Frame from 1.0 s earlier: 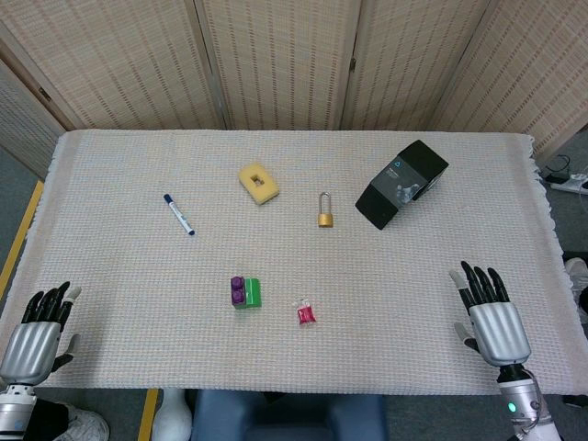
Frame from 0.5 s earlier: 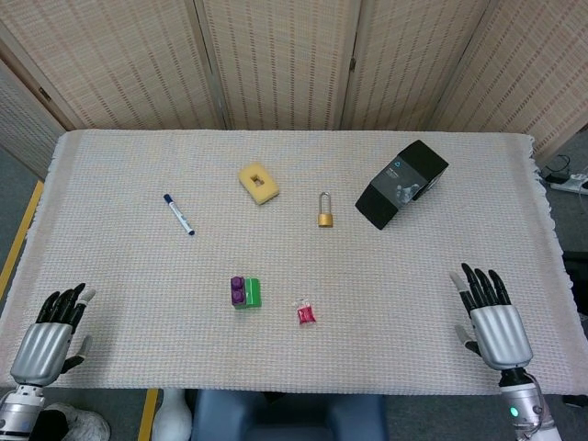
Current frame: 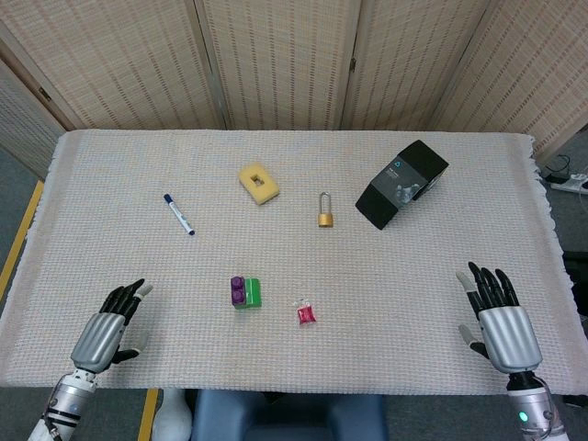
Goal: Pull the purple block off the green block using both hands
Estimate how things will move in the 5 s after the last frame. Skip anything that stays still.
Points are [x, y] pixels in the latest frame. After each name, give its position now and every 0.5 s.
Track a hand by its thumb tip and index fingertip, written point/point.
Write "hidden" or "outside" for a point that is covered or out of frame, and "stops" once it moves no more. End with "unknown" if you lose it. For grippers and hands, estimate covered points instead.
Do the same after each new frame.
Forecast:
green block: [248, 293] [248, 293] [248, 293] [248, 293] [248, 293] [248, 293] [248, 293] [248, 292] [246, 285] [252, 295] [262, 296]
left hand: [147, 333]/[152, 286] [188, 327]/[183, 272] [220, 321]/[212, 266] [235, 315]/[227, 267] [238, 313]/[235, 273] [241, 310]/[239, 274] [244, 308]/[242, 276] [243, 306]/[241, 275] [241, 302]/[237, 269] [245, 312]/[239, 279] [256, 313]/[248, 280]
right hand: [461, 325]/[458, 272] [464, 326]/[461, 272] [465, 325]/[463, 271] [466, 325]/[465, 271] [467, 325]/[465, 271] [467, 325]/[465, 271] [467, 325]/[465, 270] [466, 325]/[464, 271] [453, 324]/[451, 270] [405, 321]/[403, 264] [339, 323]/[327, 269]

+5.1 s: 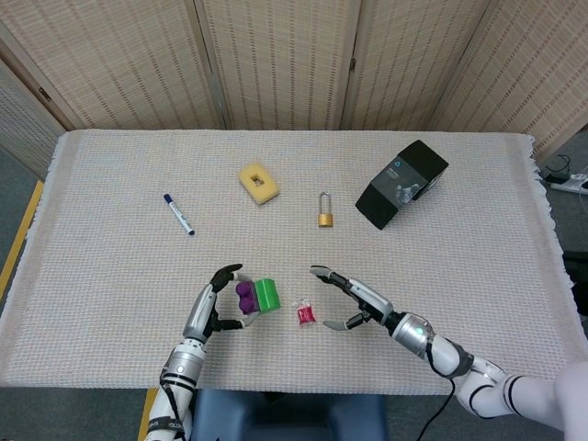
purple block: [247, 298] [255, 298] [263, 300] [262, 297] [262, 295] [262, 293] [254, 286] [226, 278] [203, 283] [204, 284] [208, 282]
green block: [265, 296] [272, 297] [280, 298] [280, 294] [281, 289] [283, 289] [292, 285] [314, 280] [347, 286] [363, 290] [365, 289]
left hand: [258, 313]/[251, 280] [265, 313]/[259, 280] [273, 316]/[266, 282] [273, 313]/[266, 280] [273, 310]/[265, 277] [273, 309]/[265, 275] [263, 302]/[256, 268] [235, 293]/[227, 261] [210, 297]/[204, 268] [209, 299]/[201, 266] [208, 299]/[198, 259]
right hand: [324, 323]/[311, 270] [302, 315]/[288, 262] [277, 318]/[262, 267] [277, 315]/[263, 269] [278, 310]/[268, 272] [280, 309]/[271, 272] [289, 304]/[282, 270] [312, 299]/[305, 265] [347, 302]/[339, 271] [365, 306]/[356, 268] [369, 307]/[359, 255]

